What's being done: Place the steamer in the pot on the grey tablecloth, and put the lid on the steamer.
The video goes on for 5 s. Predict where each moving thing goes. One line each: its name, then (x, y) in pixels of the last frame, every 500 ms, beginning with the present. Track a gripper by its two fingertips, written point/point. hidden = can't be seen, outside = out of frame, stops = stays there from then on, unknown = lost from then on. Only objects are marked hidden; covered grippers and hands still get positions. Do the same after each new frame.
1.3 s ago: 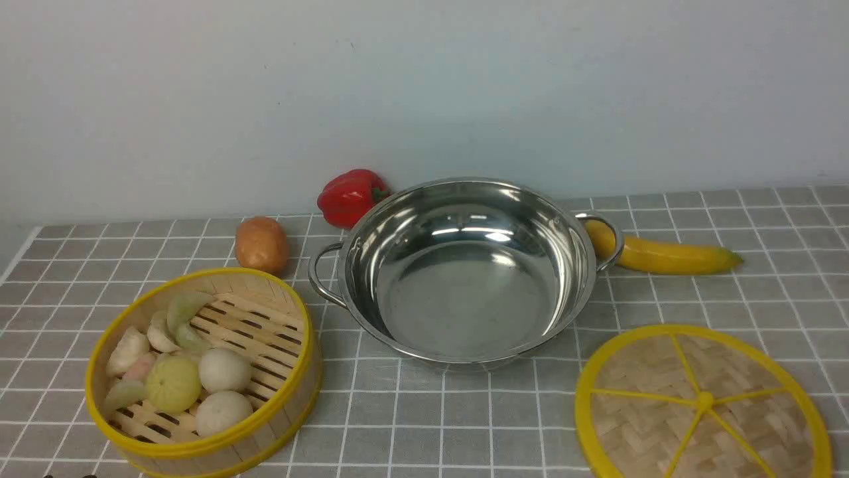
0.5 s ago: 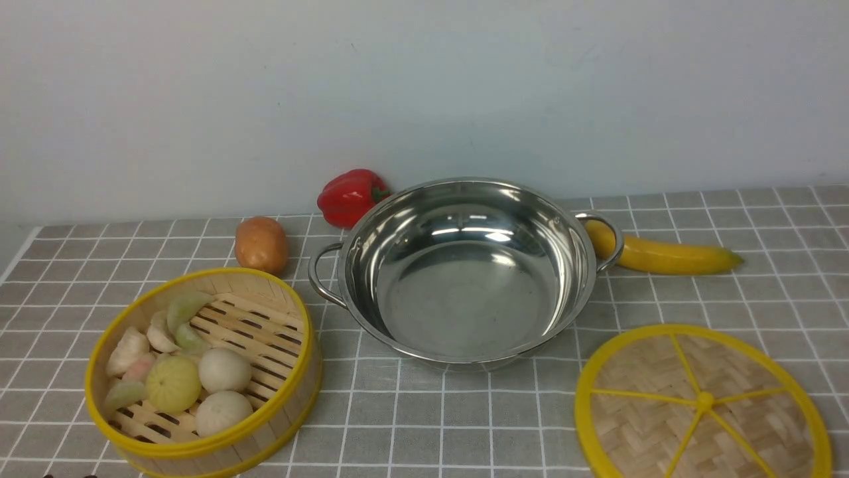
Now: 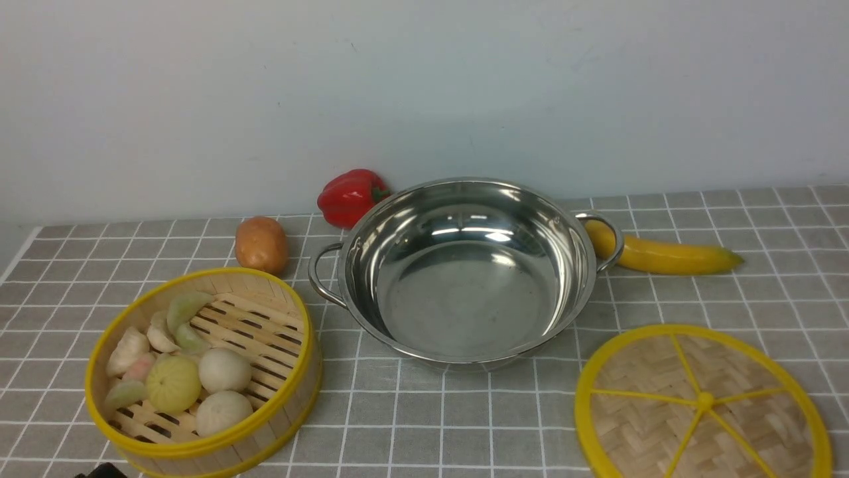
bamboo steamer with dumplings: (204, 373) (204, 373) (204, 373) (204, 373) (203, 374) (201, 375) (181, 372) (183, 293) (350, 210) (469, 248) (473, 270)
robot's left gripper: outside (26, 437)/(40, 425) outside (13, 372)/(53, 367) (43, 406)/(76, 394) (78, 399)/(106, 387) (94, 396)/(101, 392) outside (306, 151)/(313, 150) (393, 212)/(400, 213) (395, 238)/(399, 240)

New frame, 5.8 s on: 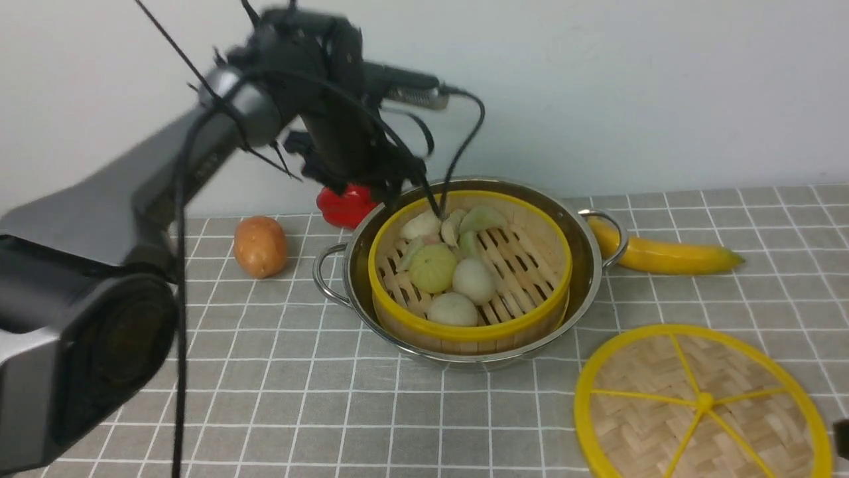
woven lid with yellow rim: (704, 410) (704, 410) (704, 410) (704, 410) (662, 330) (557, 180) (476, 226) (477, 257) (469, 263) stops
robot's left gripper: (351, 192)/(396, 205) (329, 64)/(334, 65) (128, 152)/(128, 152) (90, 340)/(90, 340) (97, 342)/(98, 342) (95, 344)/(97, 346) (89, 348)/(91, 350) stops
robot's right gripper: outside (746, 348)/(774, 347) (713, 404)/(741, 398) (696, 404)/(723, 397) (715, 371)/(733, 366) (542, 126)/(559, 121) (476, 195)/(489, 191) (470, 223)/(483, 219) (459, 227)/(472, 222) stops

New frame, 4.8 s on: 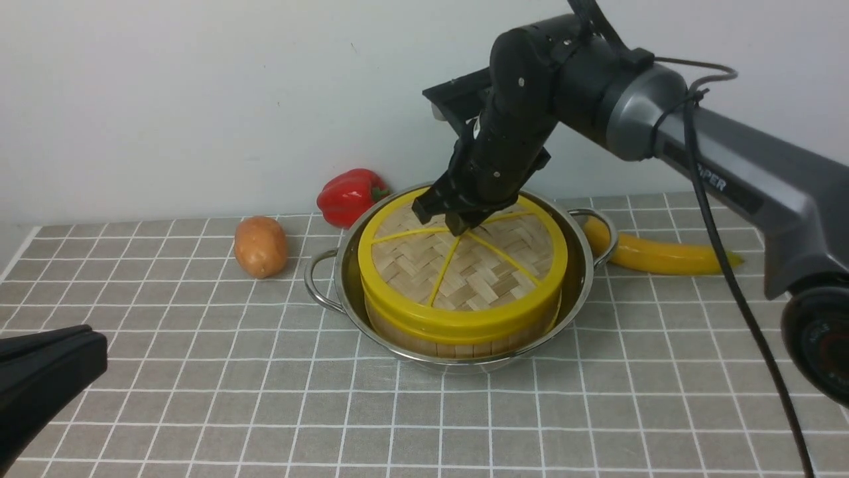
robot's right gripper: (453, 228)/(466, 223) (450, 228)/(463, 223) (445, 231)/(458, 225) (455, 228)/(468, 221) (455, 228)/(468, 221) (455, 228)/(468, 221) (455, 228)/(468, 221) (453, 221)/(466, 214) (450, 228)/(462, 222) (452, 227)/(464, 222) (440, 200)/(468, 190)

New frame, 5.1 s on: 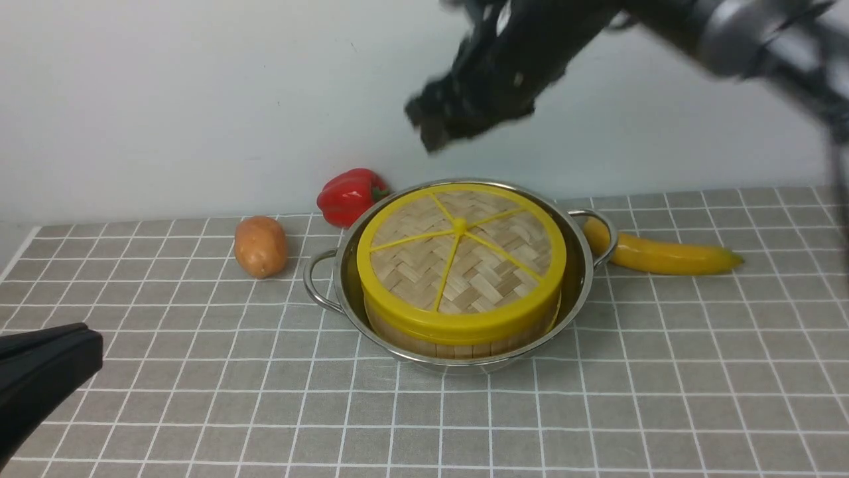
robot's left gripper: (84, 347)/(88, 350) (40, 255)/(46, 259) (112, 264)/(119, 269) (136, 309)/(142, 314) (134, 312)/(143, 318) (133, 311)/(147, 320) (132, 311)/(148, 322) (128, 310)/(149, 324) outside/(18, 445) outside outside
robot's right gripper: (432, 150)/(467, 139) outside (821, 345)/(834, 336) (829, 291)/(830, 291) outside outside outside outside stops

